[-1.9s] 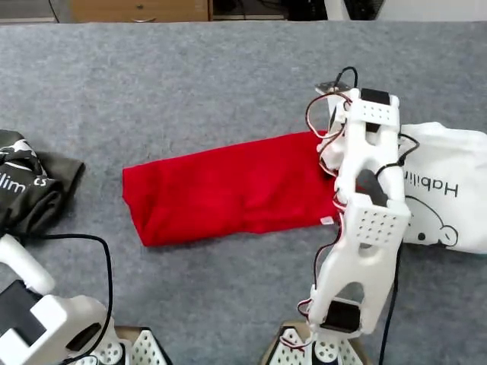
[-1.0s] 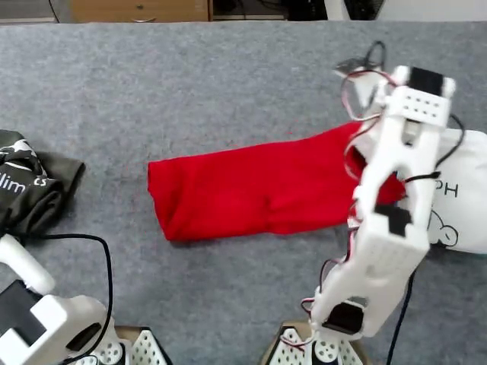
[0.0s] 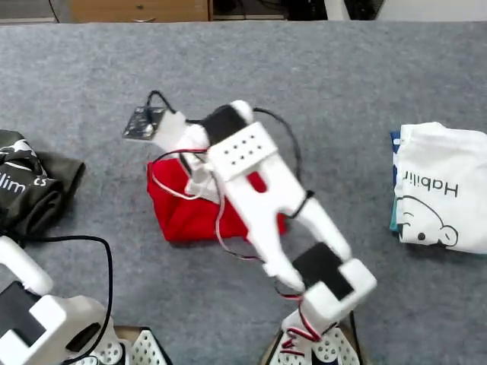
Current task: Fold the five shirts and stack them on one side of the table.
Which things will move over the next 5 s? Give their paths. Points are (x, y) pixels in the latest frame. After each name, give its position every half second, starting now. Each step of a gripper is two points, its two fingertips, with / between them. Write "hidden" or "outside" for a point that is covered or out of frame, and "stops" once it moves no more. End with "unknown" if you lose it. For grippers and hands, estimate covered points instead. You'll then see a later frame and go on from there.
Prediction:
red shirt: (216, 193) (207, 192) (207, 191) (207, 191) (206, 193) (203, 196) (204, 196) stops
right gripper: (199, 182)/(205, 176) (167, 170)/(174, 164) (172, 168)/(186, 157) (194, 170)/(207, 160) (193, 184)/(203, 175) (173, 184)/(183, 175) (184, 190)/(196, 180) (215, 172)/(225, 165) (247, 153)/(254, 149) (250, 141)/(258, 138) (263, 184)/(274, 177)

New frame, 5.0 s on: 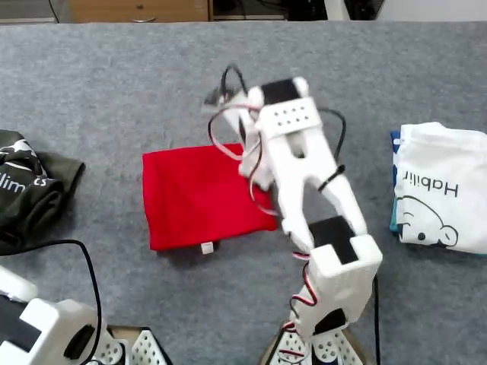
red shirt: (207, 195) (208, 196) (209, 197) (209, 197) (209, 197) (210, 201) (243, 188) (264, 167) (266, 156) stops
right gripper: (263, 184)/(274, 177) (261, 187)/(276, 180) (258, 190)/(277, 182) (236, 205)/(266, 193) (230, 211)/(265, 201) (239, 216)/(262, 207) (283, 188)/(296, 182) (311, 152)/(319, 144) (312, 131)/(319, 122) (311, 121)/(325, 113) (302, 117)/(332, 116)

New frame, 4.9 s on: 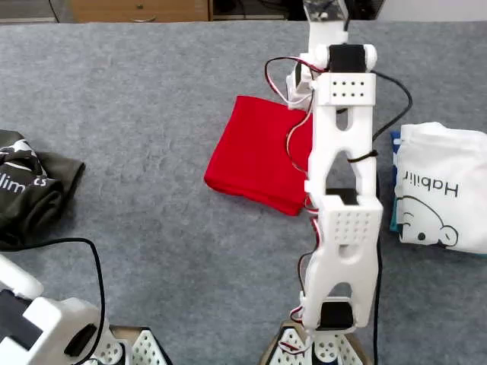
red shirt: (266, 154) (266, 154) (266, 153) (266, 151) (282, 149) (326, 155) (397, 172) (427, 181) (440, 185) stops
right gripper: (307, 114)/(335, 113) (285, 128)/(320, 128) (275, 143)/(306, 142) (278, 147)/(296, 146) (297, 140)/(307, 139) (341, 142)/(349, 142) (412, 161)/(420, 163) (450, 169)/(458, 171) (471, 172)/(479, 175) (476, 171)/(485, 175) (476, 170)/(485, 175)

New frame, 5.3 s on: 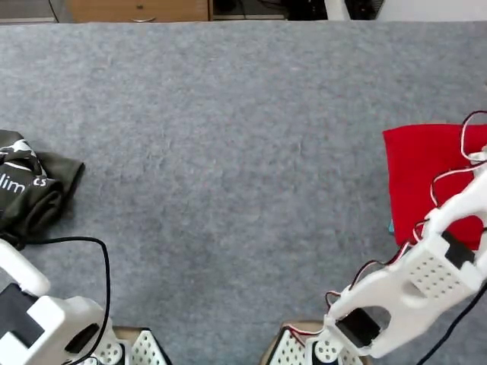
dark olive shirt: (29, 185) (29, 185) (29, 185) (29, 183) (31, 166) (117, 173) (167, 190) (157, 198) (151, 202) stops
left gripper: outside (0, 204)/(5, 210) (0, 196)/(8, 206) (1, 188)/(8, 198) (15, 158)/(24, 162) (107, 160)/(117, 163) (117, 180)/(128, 182) (44, 190)/(55, 188) (0, 196)/(11, 192) outside outside
right gripper: (478, 173)/(485, 177) (467, 174)/(481, 181) (431, 206)/(448, 214) (404, 244)/(421, 250) (394, 264)/(411, 269) (386, 278)/(402, 283) (357, 273)/(372, 272) (314, 257)/(328, 245) (266, 232)/(278, 216) (219, 192)/(229, 179) (219, 152)/(227, 144)

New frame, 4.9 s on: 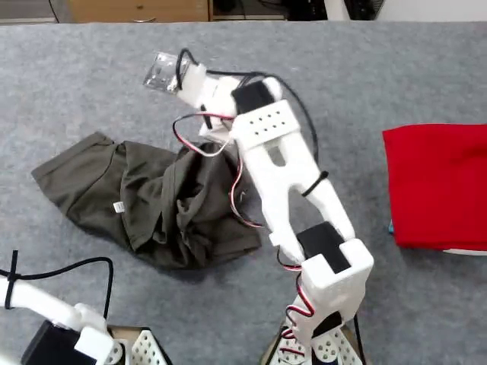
dark olive shirt: (154, 200) (154, 200) (154, 200) (154, 200) (162, 189) (172, 176) (183, 163) (191, 159) (194, 158) (205, 156) (221, 152)
left gripper: outside outside outside outside outside outside outside (53, 206)/(78, 215) (92, 204)/(129, 225) (84, 201)/(117, 222) (67, 199)/(94, 214)
right gripper: (213, 149)/(221, 142) (240, 162)/(254, 151) (234, 201)/(247, 190) (227, 240)/(239, 229) (248, 215)/(259, 205) (277, 174)/(287, 167) (306, 134)/(314, 128) (317, 131)/(324, 126) (320, 136)/(328, 130) (327, 124)/(335, 118) (334, 102)/(340, 96)

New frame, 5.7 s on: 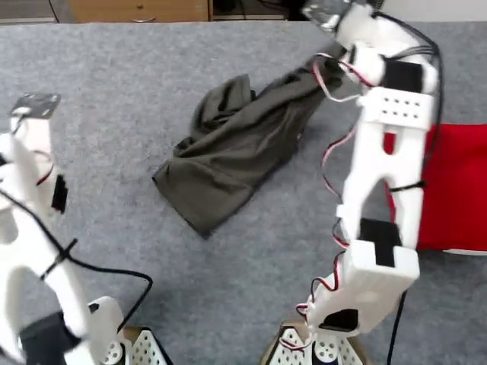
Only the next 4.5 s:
dark olive shirt: (244, 147) (252, 144) (255, 144) (255, 144) (255, 144) (255, 145) (254, 146) (256, 145) stops
left gripper: (42, 198)/(61, 204) (26, 221)/(45, 227) (11, 231)/(28, 234) outside outside outside outside outside outside outside
right gripper: (342, 71)/(348, 65) (333, 90)/(353, 74) (337, 113)/(358, 96) (261, 176)/(280, 158) (210, 220)/(228, 200) (199, 234)/(218, 213) (192, 243)/(210, 220) (193, 236)/(208, 218) (196, 225)/(207, 214) (198, 219)/(206, 211)

